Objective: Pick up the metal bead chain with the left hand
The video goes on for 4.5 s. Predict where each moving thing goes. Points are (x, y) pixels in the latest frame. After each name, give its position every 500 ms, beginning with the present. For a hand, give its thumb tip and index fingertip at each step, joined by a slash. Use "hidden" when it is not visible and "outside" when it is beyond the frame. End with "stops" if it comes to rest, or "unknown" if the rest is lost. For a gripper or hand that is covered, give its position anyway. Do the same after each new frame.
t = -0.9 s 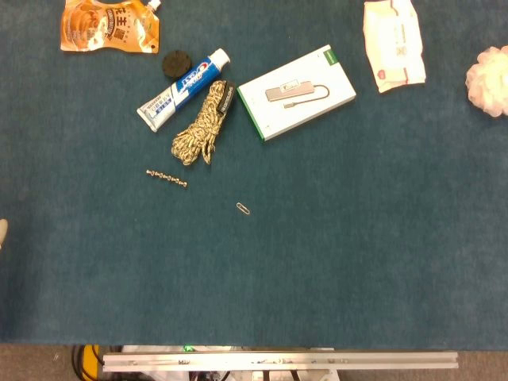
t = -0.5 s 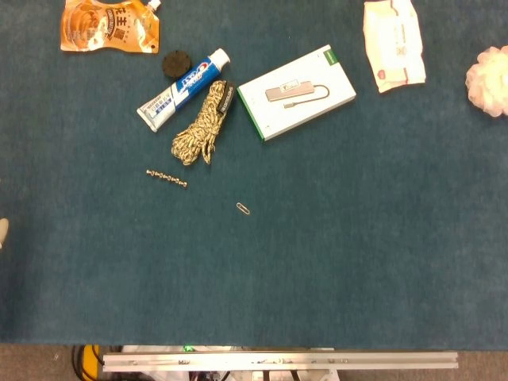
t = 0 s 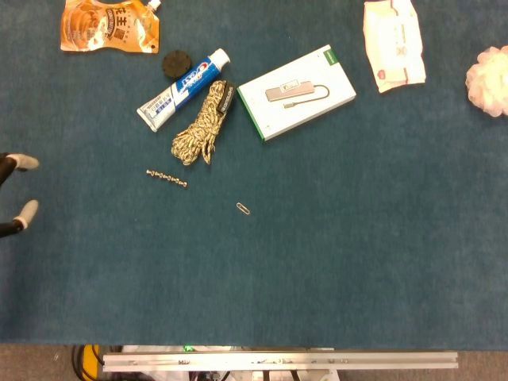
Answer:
five-fingered robot hand: (34, 203)/(37, 164) (87, 194)/(101, 163) (118, 188)/(130, 163) (142, 183)/(152, 164) (152, 181)/(160, 165) (153, 180)/(157, 168) (153, 181)/(155, 170) (155, 181)/(155, 171) (155, 180)/(154, 170) (156, 177)/(154, 167)

